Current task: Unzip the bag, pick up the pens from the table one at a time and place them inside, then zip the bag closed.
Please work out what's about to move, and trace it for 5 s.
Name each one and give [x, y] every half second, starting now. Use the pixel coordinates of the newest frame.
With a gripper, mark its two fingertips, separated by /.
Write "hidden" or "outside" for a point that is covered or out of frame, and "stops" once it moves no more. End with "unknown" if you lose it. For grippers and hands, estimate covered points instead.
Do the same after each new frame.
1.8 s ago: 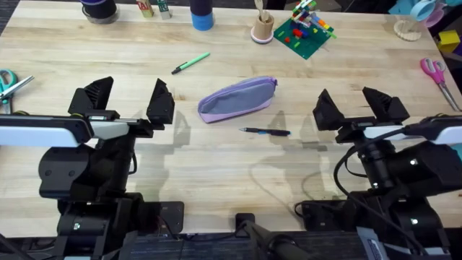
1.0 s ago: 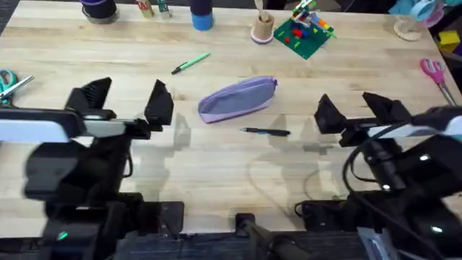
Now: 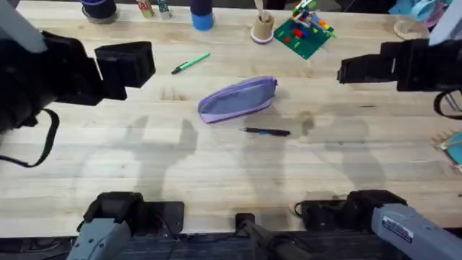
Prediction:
robot's left gripper: [77, 39]/[138, 45] [85, 40]/[145, 53] [134, 75]/[165, 123] [147, 73]/[172, 126] [159, 72]/[182, 127] [177, 77]/[192, 120] [191, 73]/[201, 105] [202, 82]/[210, 107] [212, 85]/[218, 109] [217, 97]/[217, 97] [217, 97]/[217, 97]
robot's right gripper: [343, 76]/[385, 76] [343, 73]/[385, 73] [344, 69]/[385, 70] [345, 63]/[387, 63] [345, 63]/[387, 63] [345, 63]/[387, 63] [345, 62]/[387, 62] [345, 62]/[387, 62] [345, 62]/[387, 62] [345, 62]/[387, 62] [326, 62]/[361, 51]

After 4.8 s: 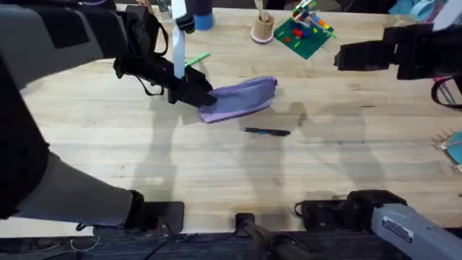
robot's right gripper: [339, 60]/[380, 59] [320, 60]/[350, 32] [332, 47]/[365, 10] [338, 63]/[353, 35] [321, 86]/[325, 58] [321, 86]/[325, 57] [316, 85]/[320, 54] [291, 95]/[289, 66] [269, 97]/[266, 75] [273, 84]/[273, 84] [274, 85]/[274, 85]

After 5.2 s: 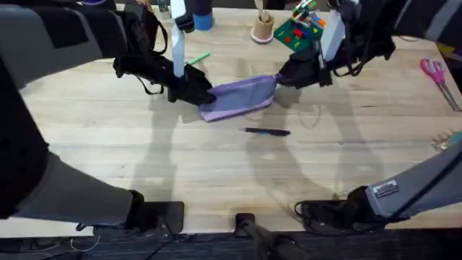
robot's left gripper: [216, 95]/[216, 95] [217, 96]/[217, 96] [217, 96]/[217, 96] [216, 96]/[216, 96] [215, 95]/[215, 95] [216, 96]/[216, 96] [216, 96]/[216, 96] [213, 85]/[219, 110] [197, 53]/[206, 80] [178, 48]/[191, 83] [169, 47]/[184, 87]
robot's right gripper: [277, 80]/[277, 80] [275, 72]/[275, 72] [246, 80]/[246, 80] [217, 81]/[217, 81] [207, 82]/[207, 81] [222, 108]/[218, 74] [241, 96]/[240, 55] [242, 96]/[241, 55] [244, 96]/[243, 55] [244, 95]/[244, 54] [247, 78]/[247, 78]

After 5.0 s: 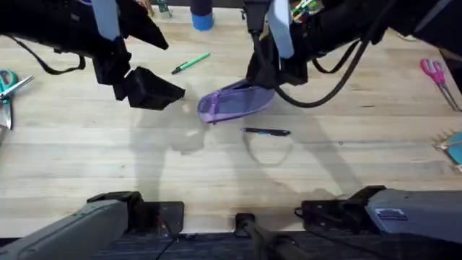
robot's right gripper: [247, 78]/[247, 78] [255, 79]/[255, 79] [256, 71]/[256, 71] [248, 77]/[248, 77] [240, 93]/[240, 93] [239, 98]/[239, 98] [243, 111]/[234, 85] [243, 111]/[235, 85] [253, 99]/[244, 65] [262, 86]/[270, 48] [288, 91]/[304, 48]

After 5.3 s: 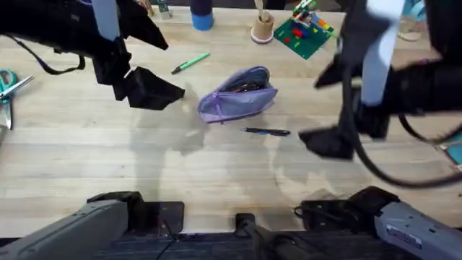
robot's right gripper: [300, 130]/[314, 88] [302, 146]/[316, 108] [295, 147]/[310, 112] [275, 134]/[293, 110] [267, 143]/[281, 119] [269, 134]/[273, 127] [272, 129]/[272, 129] [293, 124]/[293, 124] [287, 81]/[287, 81] [278, 78]/[278, 78] [271, 84]/[271, 84]

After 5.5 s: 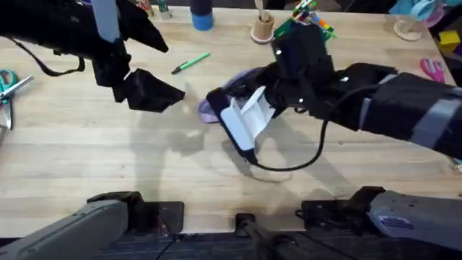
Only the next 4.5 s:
robot's left gripper: [169, 49]/[184, 89] [169, 49]/[184, 89] [169, 49]/[184, 89] [166, 35]/[186, 73] [161, 30]/[184, 57] [163, 23]/[187, 44] [172, 20]/[195, 41] [172, 15]/[195, 37] [174, 16]/[196, 37] [181, 44]/[200, 60]
robot's right gripper: [246, 92]/[246, 92] [245, 107]/[234, 87] [245, 110]/[232, 78] [248, 75]/[268, 36] [270, 81]/[303, 65] [273, 79]/[308, 67] stops

